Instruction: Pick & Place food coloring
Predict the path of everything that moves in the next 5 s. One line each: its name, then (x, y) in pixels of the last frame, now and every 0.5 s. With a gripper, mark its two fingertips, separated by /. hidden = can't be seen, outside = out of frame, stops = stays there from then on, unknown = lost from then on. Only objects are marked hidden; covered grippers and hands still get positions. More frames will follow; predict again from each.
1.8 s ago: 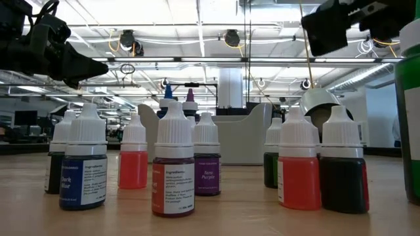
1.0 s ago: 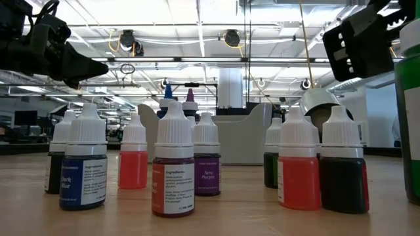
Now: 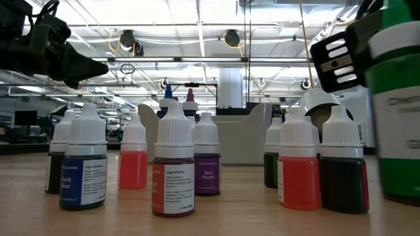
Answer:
large green food coloring bottle: (403, 102) (277, 24) (205, 43) (191, 79) (190, 97) (191, 109) (191, 117) stops
robot's left gripper: (109, 71)/(108, 70) (109, 71)/(108, 70) (109, 70)/(108, 69) (109, 70)/(108, 69) (109, 70)/(108, 69) (109, 70)/(108, 69) (109, 70)/(108, 69) (109, 70)/(108, 69) (109, 70)/(108, 69) (108, 74)/(107, 72) (101, 70)/(98, 67)
robot's right gripper: (396, 55)/(351, 70) outside (191, 25)/(194, 31) (180, 78)/(184, 81) (181, 88)/(185, 90) (177, 103)/(182, 105) (180, 110)/(185, 111) (173, 96)/(182, 100) (189, 36)/(194, 49) (284, 29)/(274, 37) (294, 66)/(294, 66)

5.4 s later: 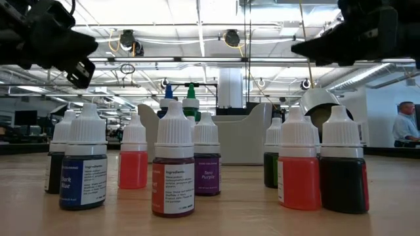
robot's left gripper: (96, 41)/(92, 38) outside (127, 9)/(118, 4) (107, 14)/(100, 8) outside outside (71, 34)/(50, 20) (14, 81)/outside (39, 115)/outside (30, 153)/outside (28, 152)/outside
robot's right gripper: (291, 49)/(291, 49) (291, 44)/(291, 44) (292, 30)/(292, 30) (290, 45)/(290, 45) (306, 42)/(306, 42) (323, 26)/(323, 26) (323, 27)/(323, 27) (323, 30)/(323, 30) (324, 34)/(324, 34) stops

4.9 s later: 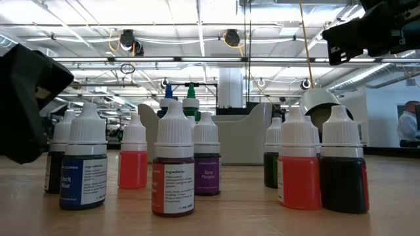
small yellow food coloring bottle: hidden hidden hidden hidden hidden (248, 72) (249, 98) (250, 110) (250, 112) hidden hidden
robot's left gripper: (30, 153)/outside outside outside outside (260, 47)/(265, 43) (249, 76)/(249, 75) (258, 96)/(256, 96) (258, 113)/(257, 113) (257, 117)/(256, 118) (257, 120)/(256, 120) (258, 128)/(257, 129)

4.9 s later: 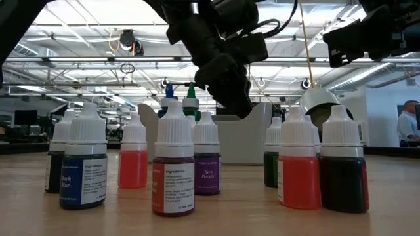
robot's left gripper: (257, 125)/(256, 125) (255, 139)/(254, 140) (255, 139)/(255, 139) (256, 139)/(256, 139) (256, 139)/(256, 138) (249, 86)/(248, 80) (176, 31)/(176, 30) (134, 55)/(134, 54) (112, 13)/(112, 13) (95, 32)/(95, 32) (110, 62)/(109, 61)
robot's right gripper: (325, 38)/(325, 38) (325, 38)/(325, 38) (324, 37)/(324, 37) (324, 37)/(324, 37) (324, 37)/(324, 37) (324, 37)/(324, 37) (325, 40)/(325, 40) (325, 41)/(325, 41) (323, 28)/(323, 28) (322, 19)/(322, 19) (303, 31)/(303, 31)

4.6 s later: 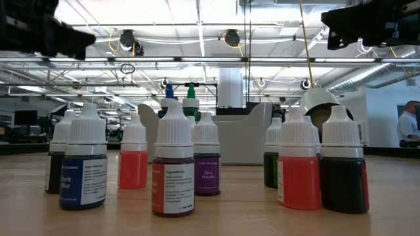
small dark bottle with red label: (343, 161) (343, 161) (343, 161) (343, 161) (343, 161) (343, 161) (343, 161) (343, 161) (343, 161) (338, 161) (331, 160)
robot's left gripper: (96, 40)/(96, 40) (110, 66)/(109, 65) (110, 67)/(109, 66) (108, 74)/(108, 74) stops
robot's right gripper: (322, 16)/(322, 16) (297, 14)/(297, 14) outside outside outside/(325, 20) (323, 42)/(297, 61) (336, 74)/(306, 85) (334, 100)/(308, 103) (336, 129)/(310, 127) (332, 149)/(310, 144) (333, 139)/(308, 137)

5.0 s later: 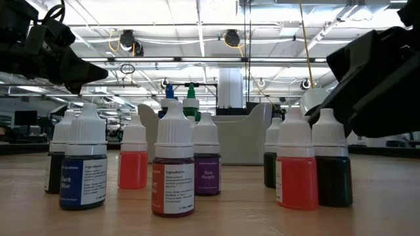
small dark bottle with red label: (331, 160) (337, 161) (343, 161) hidden hidden hidden (217, 72) (211, 109) hidden hidden hidden
robot's right gripper: (333, 139)/(308, 137) (312, 197)/(289, 183) (324, 155)/(297, 151) (313, 157)/(303, 155) (324, 68)/(314, 74) outside (208, 74)/(210, 75) (201, 110)/(203, 110) (203, 130)/(206, 129) stops

